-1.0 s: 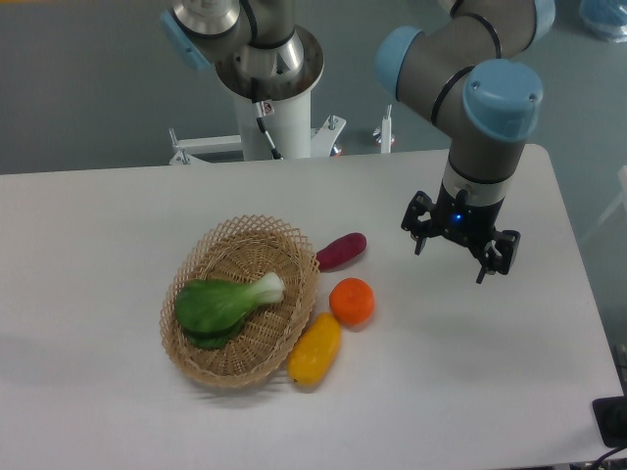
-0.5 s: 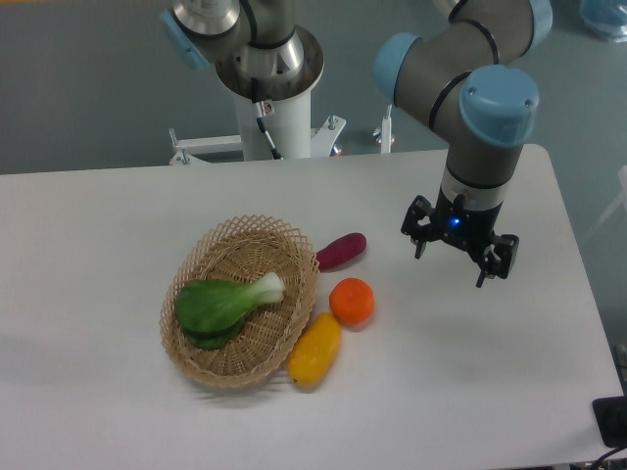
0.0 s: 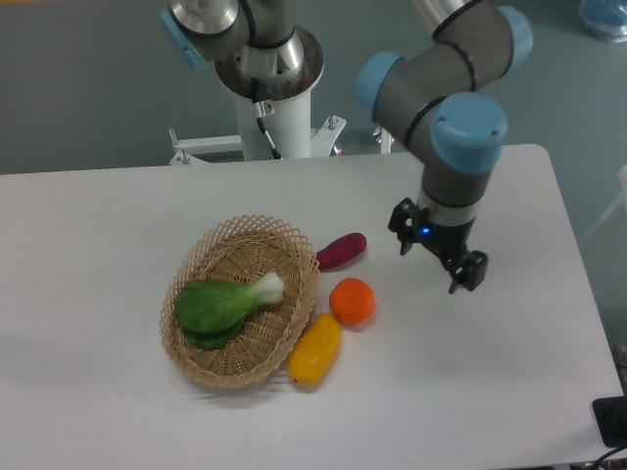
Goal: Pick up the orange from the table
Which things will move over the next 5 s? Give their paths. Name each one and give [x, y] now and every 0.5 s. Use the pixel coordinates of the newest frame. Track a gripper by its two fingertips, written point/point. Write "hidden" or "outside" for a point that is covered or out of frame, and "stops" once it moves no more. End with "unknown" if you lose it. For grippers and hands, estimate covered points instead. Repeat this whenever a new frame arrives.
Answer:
orange: [352, 302] [352, 302] [352, 302] [352, 302] [352, 303] [353, 305] [354, 305] [374, 307] [414, 309] [463, 264] [467, 240]
gripper: [458, 284]/[412, 250] [389, 307]/[357, 267] [372, 306]/[346, 265] [372, 313]/[346, 272] [370, 317]/[344, 277] [367, 318]/[344, 283] [367, 315]/[347, 285] [374, 319]/[355, 291] [427, 322]/[395, 299] [490, 273]/[447, 253] [489, 245]/[447, 225]

